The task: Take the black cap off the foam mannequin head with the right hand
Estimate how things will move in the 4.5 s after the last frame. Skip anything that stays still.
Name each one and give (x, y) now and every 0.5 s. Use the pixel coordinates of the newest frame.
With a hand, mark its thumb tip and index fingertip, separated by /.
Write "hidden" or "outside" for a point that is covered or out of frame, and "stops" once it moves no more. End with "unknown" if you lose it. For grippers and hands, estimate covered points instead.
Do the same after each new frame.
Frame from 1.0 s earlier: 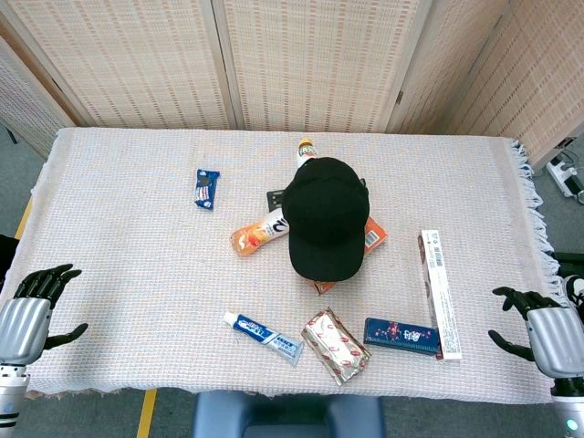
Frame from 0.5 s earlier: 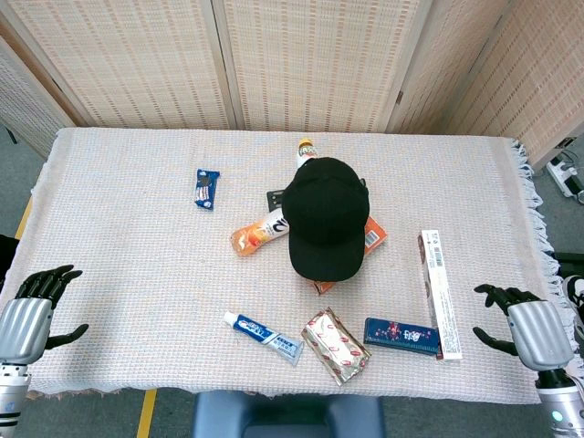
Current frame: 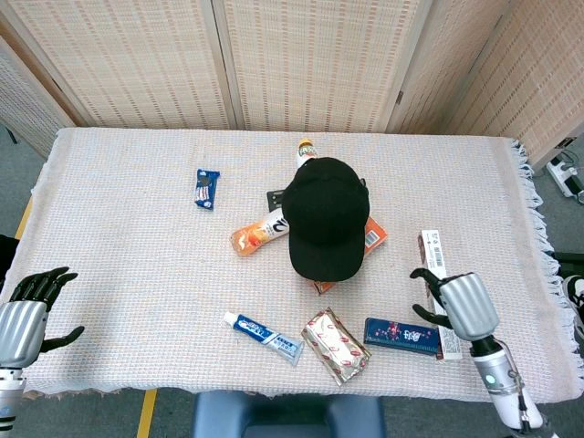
black baseball cap: (326, 217) (326, 217) (326, 217) (325, 216) (326, 209) (328, 183) (350, 158) (393, 172) (422, 213) (414, 234)
left robot hand: (83, 328)/(78, 275) (81, 329)/(74, 276) (78, 329)/(71, 276) (77, 329)/(70, 276) (78, 329)/(72, 275) (80, 328)/(75, 275) (84, 328)/(78, 274) (88, 327)/(85, 274) (92, 329)/(90, 275) (94, 330)/(92, 276)
right robot hand: (413, 307)/(411, 276) (362, 291)/(356, 265) (343, 281)/(338, 257) (340, 274)/(334, 253) (346, 260)/(340, 240) (349, 220)/(348, 203) (370, 185)/(370, 169) (413, 195)/(413, 180) (440, 235)/(438, 219) (429, 253)/(426, 235)

